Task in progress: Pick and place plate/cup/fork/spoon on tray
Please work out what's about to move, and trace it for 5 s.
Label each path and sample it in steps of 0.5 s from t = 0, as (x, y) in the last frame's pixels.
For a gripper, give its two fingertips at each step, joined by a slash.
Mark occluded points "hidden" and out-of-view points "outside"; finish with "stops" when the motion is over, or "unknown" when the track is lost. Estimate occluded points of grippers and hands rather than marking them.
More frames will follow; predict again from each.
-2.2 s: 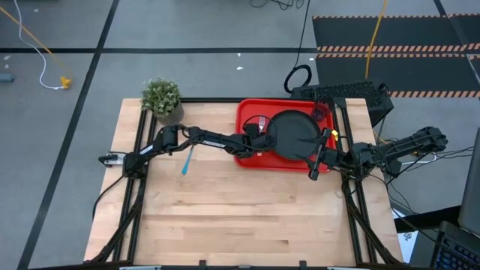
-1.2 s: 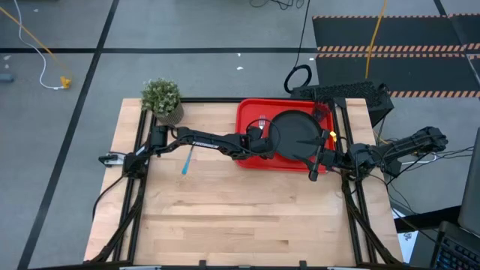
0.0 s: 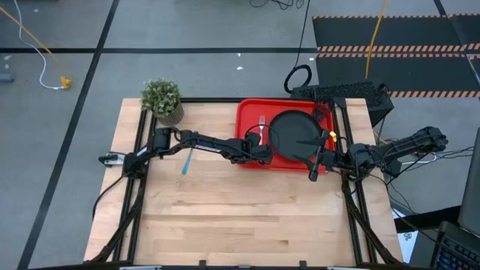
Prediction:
spoon with blue handle: (191, 152) (191, 152) (191, 152) (191, 152) (191, 152) (191, 152) (191, 152) (197, 152) (198, 151) (205, 149) (232, 135)
robot's left gripper: (256, 148)/(258, 149) (256, 148)/(259, 149) (252, 145)/(254, 146) (215, 153)/(217, 154) (198, 161)/(207, 164) (190, 149)/(200, 153) (191, 150)/(198, 153) (198, 152)/(199, 152) (200, 151)/(200, 151) (206, 148)/(206, 148) (236, 132)/(237, 132)
robot's right gripper: (293, 155)/(297, 142) (293, 155)/(297, 142) (293, 155)/(296, 143) (293, 156)/(296, 143) (292, 162)/(294, 149) (292, 169)/(292, 156) stops

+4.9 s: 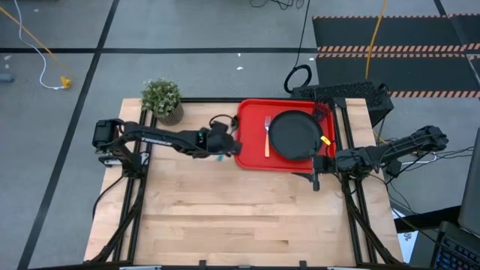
spoon with blue handle: (228, 138) (249, 121) (253, 125) (257, 128) (256, 130) stops
robot's left gripper: (230, 137)/(230, 137) (250, 119)/(251, 119) (267, 118)/(267, 118) (262, 125)/(262, 125) (256, 129)/(257, 129) (255, 130)/(255, 131) (255, 131)/(256, 131) (252, 127)/(257, 127) (243, 119)/(248, 123) (234, 140)/(239, 145) (227, 158)/(227, 158)
robot's right gripper: (291, 172)/(291, 160) (291, 172)/(291, 160) (293, 173)/(292, 161) (293, 174)/(292, 162) (293, 174)/(292, 162) (293, 174)/(292, 162) (293, 174)/(292, 162) (294, 174)/(293, 162) (292, 171)/(292, 159) (296, 168)/(296, 158) (301, 165)/(301, 165)

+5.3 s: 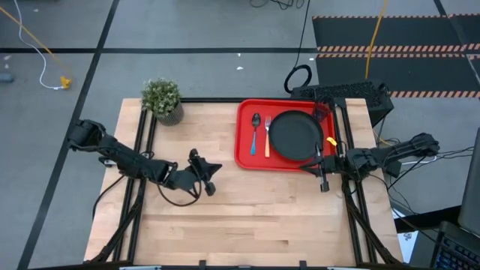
robot's left gripper: (223, 165)/(223, 166) (219, 166)/(219, 166) (212, 165)/(212, 165) (203, 166)/(203, 166) (202, 161)/(202, 161) (201, 155)/(201, 155) (201, 153)/(201, 153) (199, 151)/(199, 151) (196, 154)/(196, 154) (188, 156)/(188, 156) (189, 159)/(189, 160)

